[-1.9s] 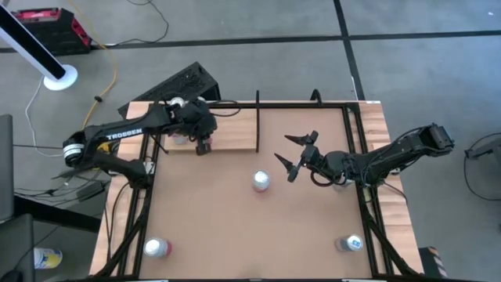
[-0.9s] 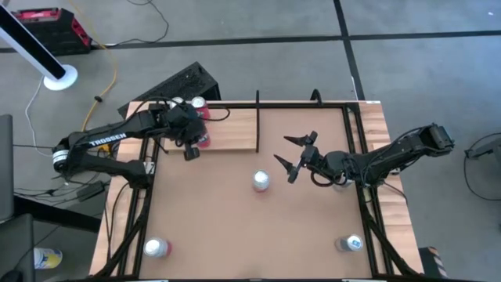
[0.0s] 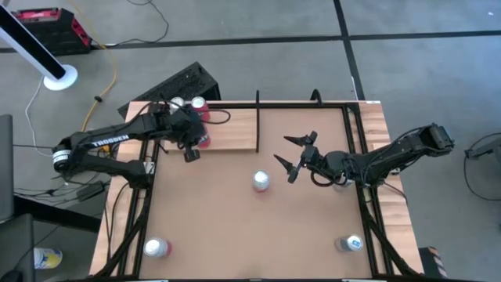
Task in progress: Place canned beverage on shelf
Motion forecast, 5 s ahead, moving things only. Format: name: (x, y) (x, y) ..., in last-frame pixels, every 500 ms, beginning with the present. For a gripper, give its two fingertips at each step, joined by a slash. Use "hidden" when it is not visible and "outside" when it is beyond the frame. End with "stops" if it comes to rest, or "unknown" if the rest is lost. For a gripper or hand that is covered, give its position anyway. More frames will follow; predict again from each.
white and pink soda can: (261, 182) (261, 182) (261, 182) (261, 182) (261, 182) (261, 182) (261, 182) (258, 180) (229, 154) (223, 127) (222, 124)
robot's left gripper: (201, 138)/(201, 138) (200, 134)/(200, 134) (198, 131)/(198, 131) (198, 137)/(198, 137) (194, 156)/(194, 156) (197, 164)/(197, 164) stops
robot's right gripper: (274, 155)/(284, 137) (274, 155)/(284, 137) (274, 155)/(284, 137) (273, 156)/(282, 139) (267, 183)/(268, 163) (254, 184)/(262, 166) (254, 186)/(264, 170) (254, 182)/(262, 169) (225, 158)/(229, 141) (218, 129)/(219, 115) (217, 126)/(219, 113)

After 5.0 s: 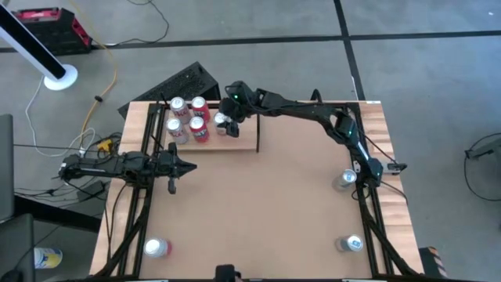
white and pink soda can: (222, 124) (223, 123) (223, 122) (223, 122) (224, 119) (224, 115) (224, 111) stops
robot's left gripper: (197, 166)/(197, 166) (197, 166)/(197, 166) (197, 166)/(197, 166) (197, 166)/(197, 166) (197, 166)/(197, 166) (197, 165)/(197, 165) (197, 165)/(197, 165) (197, 166)/(197, 166) (187, 189)/(187, 189) (166, 243)/(166, 243) (158, 267)/(158, 267)
robot's right gripper: (217, 126)/(219, 113) (218, 121)/(220, 106) (213, 139)/(215, 125) (220, 127)/(220, 127) (222, 119)/(222, 119) (221, 115)/(221, 115) (223, 111)/(223, 111) (220, 120)/(220, 120) (227, 141)/(227, 140) (234, 151)/(234, 150) (234, 153)/(234, 152)

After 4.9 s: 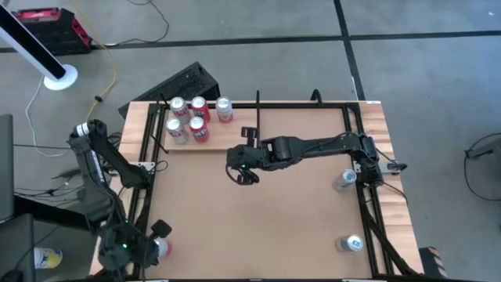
white and pink soda can: (158, 248) (158, 248) (158, 248) (158, 248) (158, 248) (157, 249) (157, 250) hidden hidden (200, 188) (201, 187)
robot's left gripper: (157, 266)/(157, 266) (166, 251)/(165, 253) (169, 237)/(165, 249) (165, 233)/(161, 251) (157, 238)/(154, 256) (159, 237)/(156, 256) (157, 241)/(153, 260) (156, 234)/(152, 250) (177, 215)/(171, 228) (199, 185)/(193, 197) (204, 173)/(199, 189)
robot's right gripper: (234, 153)/(234, 153) (234, 151)/(234, 150) (234, 151)/(234, 150) (235, 151)/(235, 150) (235, 152)/(235, 151) (235, 153)/(235, 152) (234, 153)/(234, 152) (235, 153)/(235, 152) (246, 151)/(246, 151) (252, 127)/(252, 127) (271, 123)/(271, 123)

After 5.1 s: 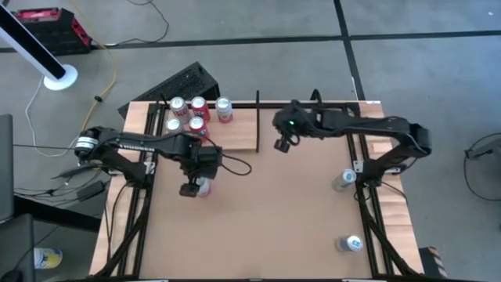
white and pink soda can: (201, 186) (201, 186) (201, 186) (201, 186) (201, 185) (201, 185) (203, 179) (208, 163) (212, 147) (219, 137) (221, 130)
robot's left gripper: (204, 173)/(199, 189) (196, 157)/(194, 175) (193, 150)/(193, 169) (190, 152)/(190, 170) (186, 153)/(186, 171) stops
robot's right gripper: (274, 125)/(274, 125) (261, 146)/(261, 146) (225, 167)/(226, 166) (200, 188)/(201, 177) (195, 191)/(197, 171) (195, 190)/(196, 171) (195, 191)/(196, 173) (197, 188)/(198, 174) (206, 156)/(209, 141) (213, 133)/(219, 121) (213, 129)/(220, 117)

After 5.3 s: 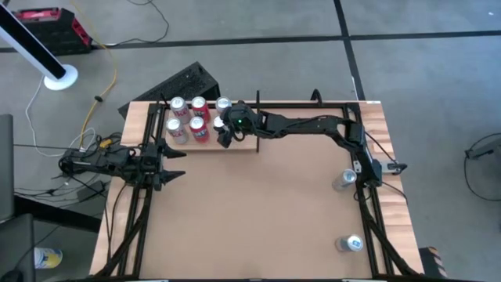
robot's right gripper: (214, 127)/(221, 116) (214, 127)/(221, 115) (214, 127)/(221, 115) (212, 131)/(219, 119) (214, 132)/(220, 120) (214, 132)/(221, 119) (215, 132)/(223, 118) (216, 129)/(223, 114) (220, 130)/(226, 115) (229, 136)/(230, 132) (227, 132)/(227, 131)

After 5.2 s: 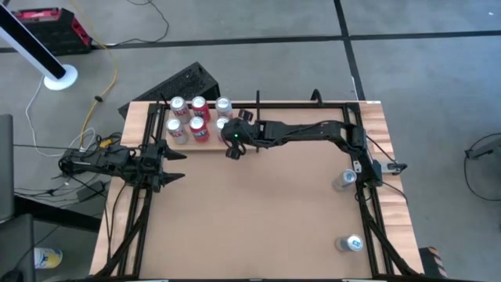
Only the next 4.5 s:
robot's left gripper: (187, 157)/(185, 174) (187, 156)/(185, 173) (187, 158)/(186, 174) (189, 149)/(191, 167) (191, 150)/(193, 169) (191, 157)/(192, 175) stops
robot's right gripper: (227, 132)/(228, 132) (228, 144)/(228, 143) (283, 168)/(284, 167) (314, 165)/(314, 165) (336, 213)/(337, 213) (351, 236)/(361, 235) (343, 248)/(363, 244) (344, 244)/(364, 240) (347, 248)/(366, 244) (345, 244)/(364, 239)

